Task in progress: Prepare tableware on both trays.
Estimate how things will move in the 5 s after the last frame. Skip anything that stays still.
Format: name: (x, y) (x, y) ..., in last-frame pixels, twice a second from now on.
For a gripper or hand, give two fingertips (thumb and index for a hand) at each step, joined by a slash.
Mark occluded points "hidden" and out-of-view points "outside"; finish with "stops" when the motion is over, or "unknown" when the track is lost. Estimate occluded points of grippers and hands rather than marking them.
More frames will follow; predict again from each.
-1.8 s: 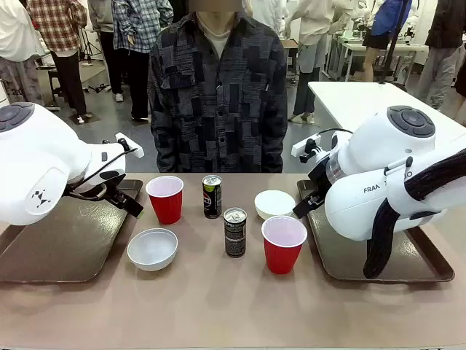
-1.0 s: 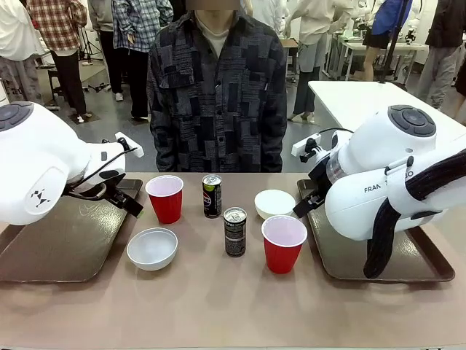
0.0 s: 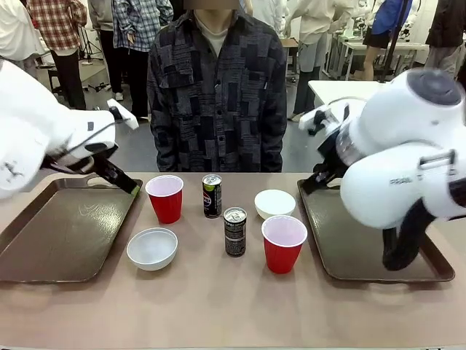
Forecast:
hand on the left: outside outside outside outside outside outside outside outside (175, 168)/(171, 174) (208, 169)/(193, 185) (223, 184)/(208, 195)
robot's left gripper: (133, 189)/(109, 171) (109, 214)/(88, 193) (101, 219)/(79, 198) (88, 215)/(75, 210) outside outside outside stops
robot's right gripper: (336, 170)/(308, 187) (380, 201)/(344, 219) (383, 213)/(347, 232) (413, 228)/(379, 231) outside outside outside outside outside outside outside

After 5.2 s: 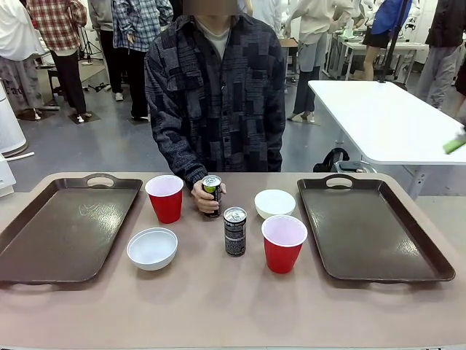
black and green soda can: (212, 196) (210, 153) (132, 145) (68, 194) (71, 203) stops
white bowl: (275, 206) (275, 206) (275, 206) (275, 206) (275, 206) (275, 206) (274, 206) (273, 203) (284, 191) (353, 177) (378, 193)
hand on the left: (224, 192)/(213, 197) (224, 147)/(214, 152) (146, 137)/(128, 139) (78, 193)/(52, 195) (90, 194)/(56, 196) (94, 168)/(82, 168) outside outside outside outside outside
hand on the right: outside outside outside outside outside outside outside outside outside (264, 152)/(264, 161) (280, 207)/(312, 227)
robot's right gripper: outside/(444, 154) (399, 164)/(361, 154) (386, 165)/(349, 157) (361, 172)/(326, 167) (321, 185)/(289, 187) (308, 200)/(279, 199) (298, 207)/(276, 206) (290, 207)/(284, 207) (304, 190)/(302, 190) (378, 175)/(375, 175) (407, 195)/(403, 194)

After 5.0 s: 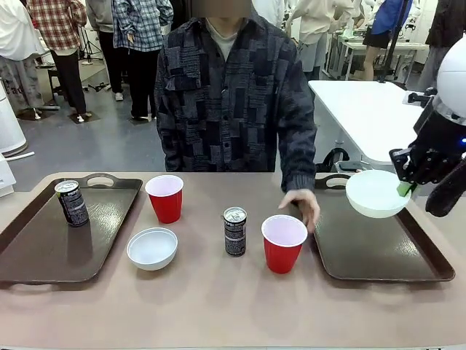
red plastic cup: (283, 244) (284, 241) (301, 232) (327, 218) (353, 205) (364, 199) stops
white bowl: (378, 193) (380, 198) (389, 212) (402, 230) (416, 249) (408, 251) (385, 242) (368, 237) (370, 244) stops
hand on the right: (280, 207)/(312, 227) (275, 223)/(308, 237) (286, 222)/(319, 231) (308, 209)/(342, 215) (330, 196)/(365, 198) outside outside outside outside outside outside
robot's right gripper: (407, 195)/(403, 194) (403, 194)/(400, 194) (426, 213)/(422, 213) (421, 237)/(418, 236) (449, 249)/(445, 249) (440, 249)/(437, 249) (399, 229)/(396, 229) (390, 237)/(387, 237) (402, 242)/(379, 239) (422, 229)/(392, 228) (447, 206)/(405, 203)

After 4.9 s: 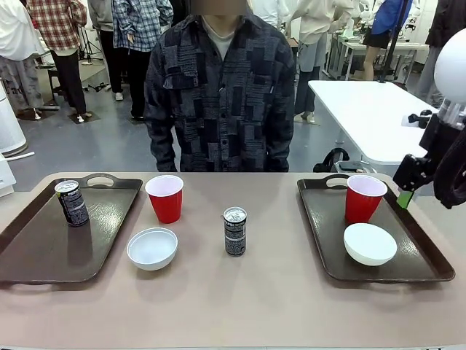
red plastic cup: (165, 198) (165, 198) (166, 198) (177, 172) (189, 145) (204, 118) (218, 91) (174, 141) (122, 190) (103, 204) (103, 204)
hand on the left: outside (178, 160)/(168, 167) (181, 195)/(148, 202) (194, 172)/(164, 186) (208, 148)/(182, 167) (222, 125)/(202, 139) (237, 102)/(222, 110) (192, 140)/(167, 153) (142, 185)/(111, 191) (125, 184)/(102, 185) (125, 155)/(118, 160)
robot's left gripper: outside outside outside outside (54, 203)/(20, 198) (89, 226)/(55, 213) (96, 232)/(62, 219) (128, 220)/(92, 212) (131, 239)/(96, 230) (89, 248)/(51, 235) (118, 237)/(79, 230)
robot's right gripper: (443, 209)/(404, 207) (448, 206)/(405, 204) (448, 207)/(405, 205) (427, 216)/(392, 202) (456, 220)/(439, 185) outside outside outside stops

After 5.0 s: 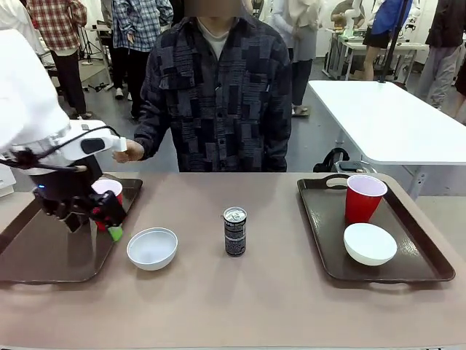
black soda can: (235, 232) (235, 232) (235, 232) (235, 232) (235, 232) (235, 232) (235, 232) (235, 232) (235, 232) (220, 166) (221, 107)
white bowl: (152, 249) (152, 249) (152, 249) (152, 249) (152, 249) (156, 244) (157, 238) (146, 227) (97, 209) (62, 203) (58, 202)
hand on the right: outside outside outside outside outside outside (256, 161)/(259, 167) (225, 213)/(250, 233) (224, 221)/(240, 236) (218, 157)/(220, 176) (229, 95)/(210, 113)
robot's left gripper: (118, 237)/(79, 230) (143, 241)/(107, 239) (143, 241)/(107, 239) (153, 245)/(124, 241) (146, 245)/(137, 243) (142, 242)/(140, 241) (138, 236)/(137, 236) (122, 225)/(120, 225) (73, 209)/(71, 210) (43, 207)/(41, 207) (43, 207)/(41, 207)

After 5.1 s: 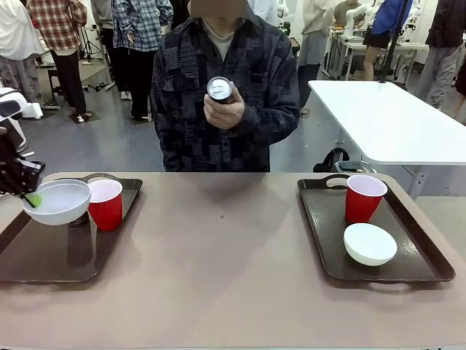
black soda can: (221, 96) (293, 164) (330, 202) stops
white bowl: (57, 202) (52, 213) (58, 230) (59, 237) stops
hand on the right: (232, 83)/(208, 100) (282, 154)/(292, 161) (317, 204)/(339, 204) (301, 174)/(314, 178) (267, 173)/(274, 175) outside outside outside outside outside outside
robot's left gripper: (38, 205)/(36, 205) (33, 212)/(31, 212) (40, 231)/(38, 231) (54, 239)/(30, 239) (51, 233)/(28, 233) (50, 221)/(13, 222) (41, 210)/(1, 211) (43, 214)/(3, 216) (16, 175)/outside outside outside

